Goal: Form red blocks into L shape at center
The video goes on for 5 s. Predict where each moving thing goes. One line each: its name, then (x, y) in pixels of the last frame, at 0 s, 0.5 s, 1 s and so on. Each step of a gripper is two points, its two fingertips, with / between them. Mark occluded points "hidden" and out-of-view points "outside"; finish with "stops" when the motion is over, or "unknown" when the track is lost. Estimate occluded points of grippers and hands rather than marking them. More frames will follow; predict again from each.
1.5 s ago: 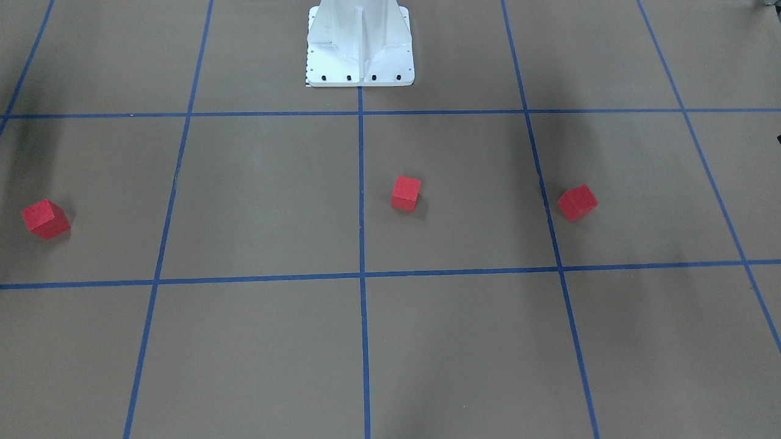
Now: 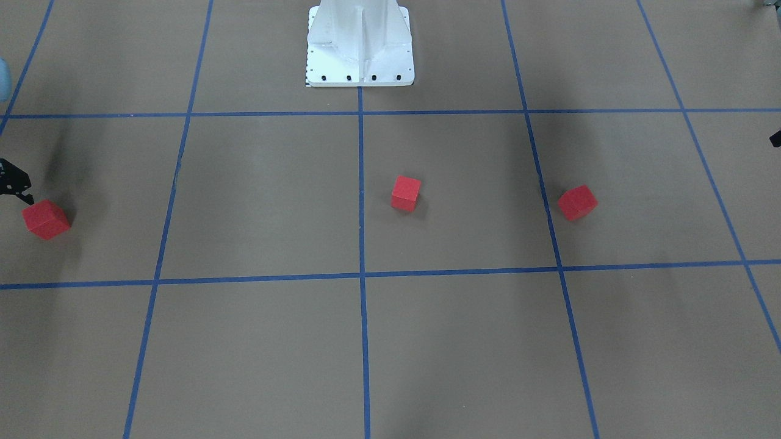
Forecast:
red cube: (46, 220) (46, 220) (47, 220) (49, 220) (96, 212) (189, 195) (288, 175) (339, 169) (354, 169) (359, 169) (362, 170)
robot's right gripper: (30, 203)/outside (54, 204)/(10, 224) (61, 213)/(20, 233) (56, 219)/(30, 231) (76, 210)/(48, 219) (185, 197)/(159, 202) (302, 177)/(277, 179) (352, 170)/(328, 171) (371, 173)/(348, 173) stops

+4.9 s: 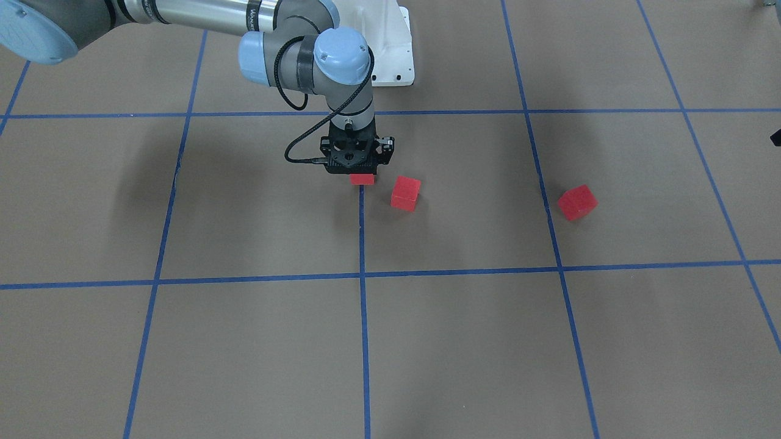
robot's left gripper: outside/(775, 141) outside/(775, 141) outside/(775, 141) outside/(775, 141) outside/(763, 139) (688, 150)/(648, 138) (549, 159)/(507, 143) (481, 170)/(440, 153) (451, 188)/(411, 171) (429, 190)/(390, 176) (429, 196)/(390, 183)
robot's right gripper: (373, 174)/(350, 174) (372, 176)/(349, 176) (372, 176)/(349, 176) (377, 174)/(344, 174) (378, 170)/(335, 171) (288, 173)/(243, 172) (186, 191)/(136, 192) (159, 197)/(109, 199) stops

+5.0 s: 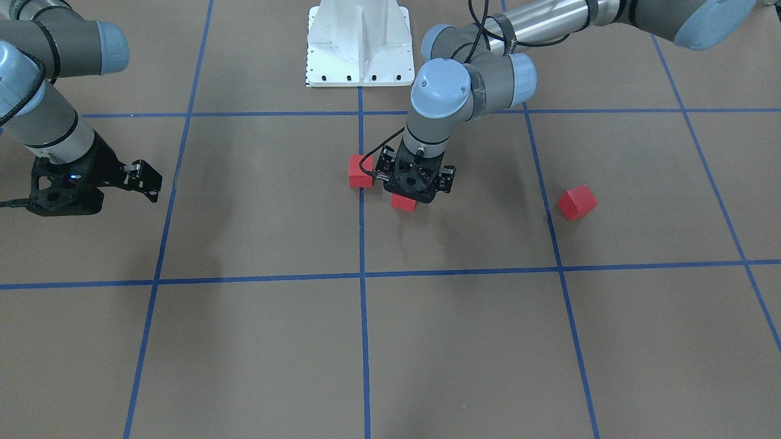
red cube: (406, 194) (404, 193) (402, 193) (385, 196) (366, 200) (363, 197) (361, 194) stops
robot's left gripper: (429, 195)/(390, 183) (428, 198)/(390, 186) (414, 193)/(392, 186) (406, 191)/(381, 186) (376, 197)/(351, 197) (372, 191)/(348, 192) stops

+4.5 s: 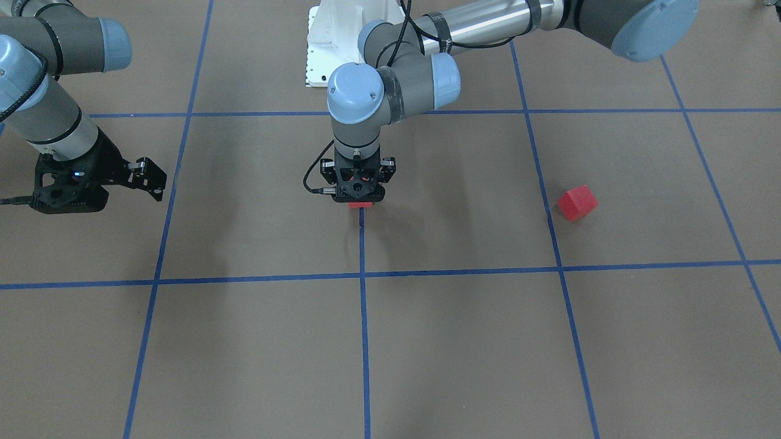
robot's left gripper: (371, 189)/(347, 189) (370, 188)/(346, 188) (372, 188)/(348, 188) (372, 188)/(348, 188) (372, 187)/(348, 187) (375, 186)/(344, 186) (382, 178)/(339, 177) (471, 158)/(429, 152) (570, 156)/(528, 158) (597, 167)/(562, 180) (596, 184)/(564, 198)

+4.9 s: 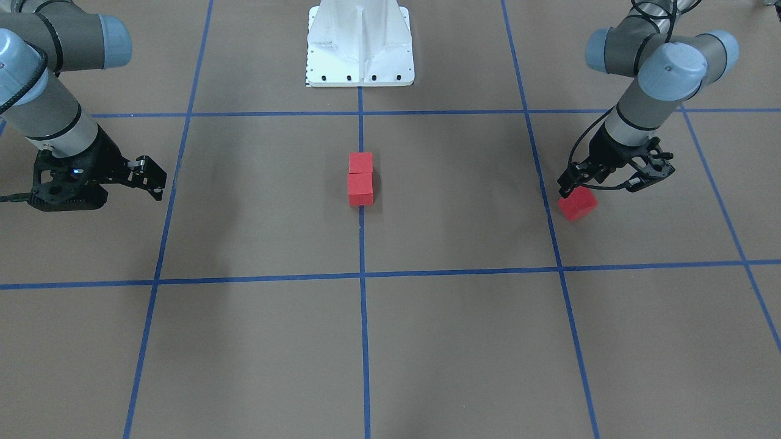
red cube: (577, 202) (577, 202) (577, 202) (577, 202) (577, 202) (579, 204) (558, 203) (534, 202) (504, 200) (449, 194) (407, 191)
robot's left gripper: (595, 182)/(563, 195) (595, 189)/(563, 203) (591, 196)/(562, 208) (593, 198)/(565, 208) (595, 200)/(567, 210) (594, 202)/(569, 210) (593, 203)/(573, 210) (584, 197)/(567, 208) (512, 189)/(502, 208) (446, 178)/(439, 197) (412, 182)/(408, 202)

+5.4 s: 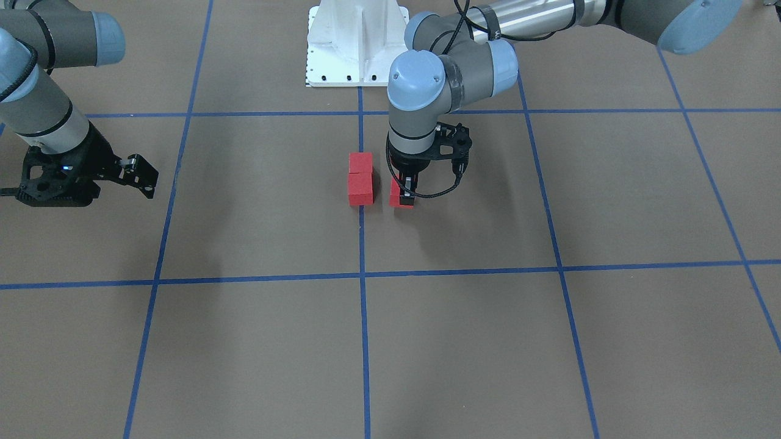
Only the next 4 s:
red cube: (403, 191) (398, 191) (394, 189) (391, 188) stops
robot's left gripper: (408, 183)/(406, 204) (402, 182)/(404, 203) (396, 178)/(399, 199) (391, 178)/(393, 199) stops

